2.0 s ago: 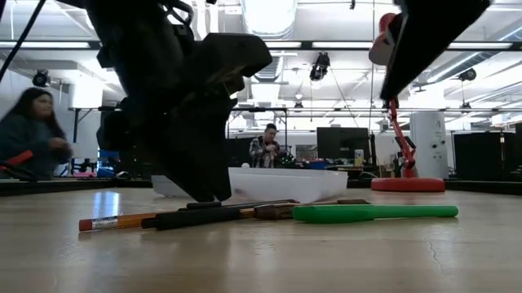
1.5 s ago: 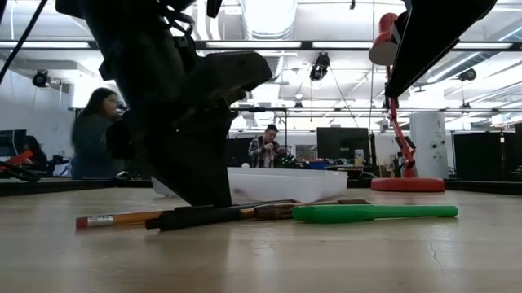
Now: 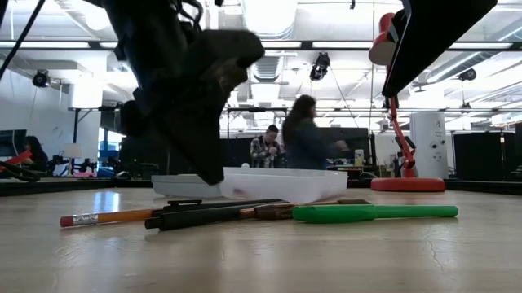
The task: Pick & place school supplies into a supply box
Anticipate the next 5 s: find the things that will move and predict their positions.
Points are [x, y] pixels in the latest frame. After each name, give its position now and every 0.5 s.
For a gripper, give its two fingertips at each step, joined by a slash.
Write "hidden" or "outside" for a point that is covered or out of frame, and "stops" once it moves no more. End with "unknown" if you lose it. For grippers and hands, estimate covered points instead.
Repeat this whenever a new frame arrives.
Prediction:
yellow pencil with eraser: [157, 214] [157, 214] [149, 214] [144, 212] [155, 178] [216, 148] [262, 139] hidden hidden hidden hidden
robot's left gripper: [218, 180]/[219, 180] [197, 200]/[213, 197] [191, 212]/[205, 210] [173, 227]/[176, 227] [172, 204]/[172, 204] [248, 131]/[248, 131] [274, 132]/[274, 132] [296, 154]/[296, 154] [295, 165]/[295, 165] [278, 110]/[278, 110] [222, 166]/[237, 156]
robot's right gripper: [390, 91]/[387, 96] [391, 92]/[387, 97] [385, 94]/[382, 98] [385, 94]/[382, 99] [372, 91]/[372, 95] [364, 55]/[376, 61] [374, 45]/[386, 52] [375, 50]/[388, 57] [377, 51]/[390, 57] [392, 61]/[399, 65] [394, 74]/[402, 77]

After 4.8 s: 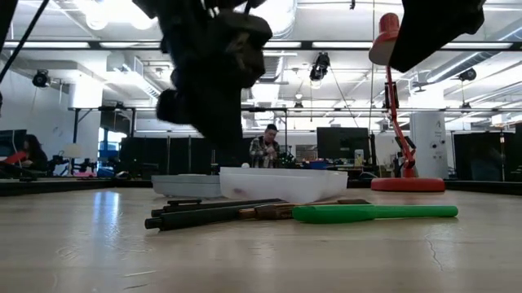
black pen with clip: [219, 207] [219, 207] [212, 206] [204, 205] [242, 151] [274, 135] hidden hidden hidden hidden hidden
robot's left gripper: [230, 151]/[238, 144] [229, 175]/[245, 165] [219, 210]/[234, 208] [206, 212]/[208, 212] [233, 164]/[234, 164] [285, 138]/[286, 138] [277, 152]/[287, 148] [256, 137]/[265, 131] [208, 137]/[219, 129] [167, 121]/[176, 109] [163, 117]/[172, 105]
robot's right gripper: [392, 68]/[399, 71] [396, 80]/[405, 83] [394, 80]/[403, 83] [394, 80]/[403, 84] [393, 80]/[403, 84] [393, 79]/[403, 83] [391, 78]/[401, 82] [397, 82]/[398, 88] [437, 149]/[414, 153] [393, 200]/[375, 194] [385, 235]/[373, 229]

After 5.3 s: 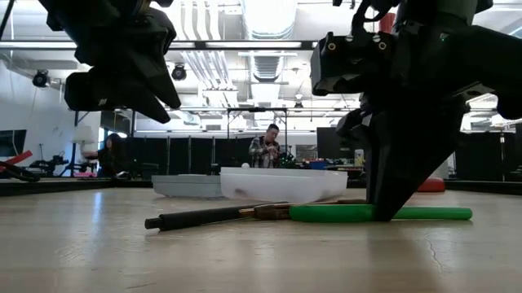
green pen: [380, 213] [395, 138] [318, 107] hidden hidden hidden hidden hidden hidden hidden hidden
robot's left gripper: [168, 117]/[176, 105] [171, 114]/[179, 102] [175, 112]/[183, 99] [179, 109]/[187, 96] [180, 104]/[189, 90] [179, 150]/[190, 136] [209, 190]/[223, 185] [203, 233]/[218, 232] [222, 180]/[233, 178] [210, 196]/[220, 196] [231, 214]/[242, 214]
robot's right gripper: [393, 237]/[391, 236] [382, 126]/[381, 127] [308, 106]/[309, 107] [291, 151]/[296, 154] [289, 146]/[303, 155] [316, 118]/[329, 127] [367, 113]/[376, 119] [373, 112]/[380, 117] [382, 111]/[386, 115] [379, 109]/[389, 116] [383, 109]/[396, 118]

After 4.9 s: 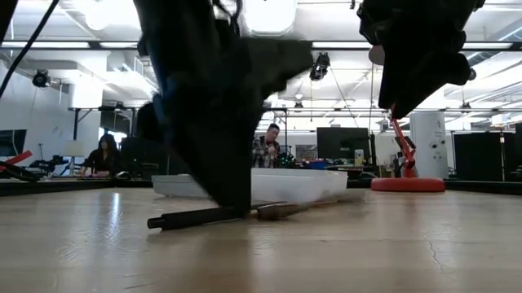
black click pen: [217, 215] [217, 214] [205, 206] [262, 150] hidden hidden hidden hidden hidden hidden hidden
copper and brown pen: [303, 206] [294, 208] [322, 211] [333, 212] [333, 212] [333, 212] [333, 212] [331, 212] [345, 206] [321, 123] [292, 133]
robot's left gripper: [234, 204]/[245, 204] [229, 214]/[238, 215] [218, 226]/[219, 226] [287, 105]/[289, 104] [291, 146]/[297, 143] [280, 93]/[290, 84] [202, 55]/[211, 38] [186, 50]/[194, 30] [182, 29]/[187, 6] [176, 22]/outside [159, 2]/outside
robot's right gripper: [383, 109]/[395, 118] [382, 108]/[395, 117] [381, 104]/[394, 113] [403, 59]/[419, 74] [411, 65]/[426, 78] [423, 74]/[403, 79] [404, 148]/[359, 143] [346, 196]/[314, 186] [347, 214]/[344, 213] [321, 109]/[319, 108] [290, 143]/[285, 140]

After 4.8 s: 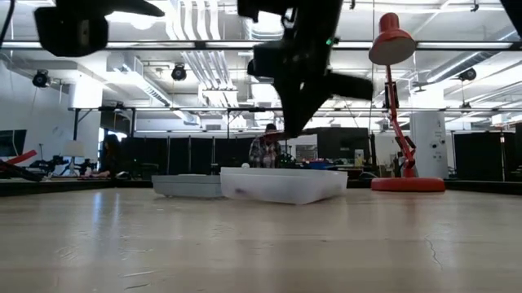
plastic supply box with grey hinged lid: [251, 185] [251, 185] [251, 185] [251, 185] [255, 184] [267, 172] [279, 166] [285, 176] stops
robot's left gripper: [165, 9]/outside [172, 8]/outside [168, 107]/[172, 104] [173, 151]/[173, 151] [185, 192]/[185, 192] [230, 154]/[230, 153] [269, 126]/[269, 126] [283, 144]/[283, 144] [292, 163]/[292, 163] [286, 154]/[286, 154] outside
robot's right gripper: [295, 134]/[294, 134] [305, 154]/[293, 148] [331, 107]/[330, 110] [366, 162]/[366, 162] [357, 180]/[358, 180] [355, 197]/[356, 197] [342, 190]/[343, 190] [392, 176]/[392, 176] [354, 171]/[355, 171] [371, 150]/[371, 151] [383, 30]/[383, 31]

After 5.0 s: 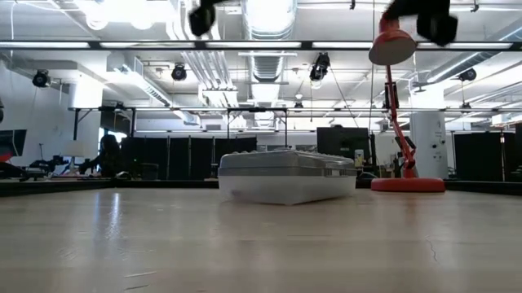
robot's left gripper: outside outside outside [138, 32]/[138, 32] [133, 27]/[133, 27] [128, 19]/[128, 19] [145, 51]/[145, 51] [156, 88]/[156, 88] [158, 120]/[158, 120] [155, 147]/[155, 147] [149, 166]/[149, 166]
robot's right gripper: [383, 30]/[383, 31] outside [389, 56]/[389, 57] [403, 78]/[402, 79] [417, 66]/[417, 67] [444, 39]/[443, 40] stops

